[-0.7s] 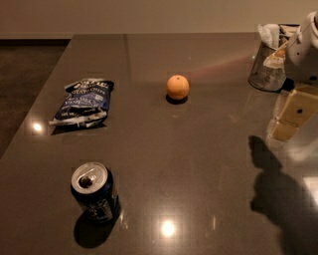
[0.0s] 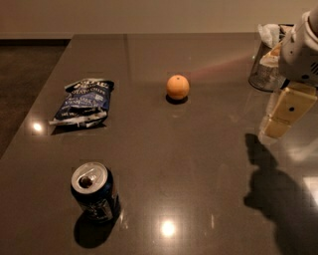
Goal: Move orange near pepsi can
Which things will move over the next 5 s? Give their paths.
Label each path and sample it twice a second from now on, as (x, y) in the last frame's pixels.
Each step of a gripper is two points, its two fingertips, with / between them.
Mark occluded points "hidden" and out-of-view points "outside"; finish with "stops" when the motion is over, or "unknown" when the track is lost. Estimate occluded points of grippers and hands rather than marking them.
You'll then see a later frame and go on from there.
orange: (178, 87) (178, 87) (178, 87) (178, 87) (178, 87) (178, 87) (178, 87) (176, 88) (177, 89) (179, 91) (185, 103)
robot gripper: (266, 140)/(263, 61) (243, 134)/(246, 62) (223, 127)/(232, 63) (203, 118)/(217, 64) (184, 110)/(203, 65) (173, 110)/(192, 68) (165, 109)/(183, 72) (168, 101)/(178, 80) (171, 99)/(178, 82) (175, 103)/(180, 83) (182, 116)/(185, 92)

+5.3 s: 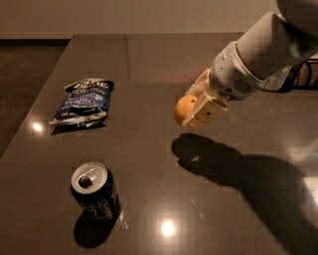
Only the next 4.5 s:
orange: (190, 111) (186, 121) (181, 128) (178, 137) (176, 151) (166, 164) (157, 171) (152, 175) (148, 180) (149, 179)
robot gripper: (187, 126)/(188, 99) (183, 137)/(184, 108) (179, 144)/(178, 114) (176, 154)/(173, 123) (175, 169)/(170, 136) (167, 182)/(160, 148) (157, 190)/(151, 154) (152, 194)/(147, 159) (147, 199)/(143, 163) (147, 198)/(143, 163)

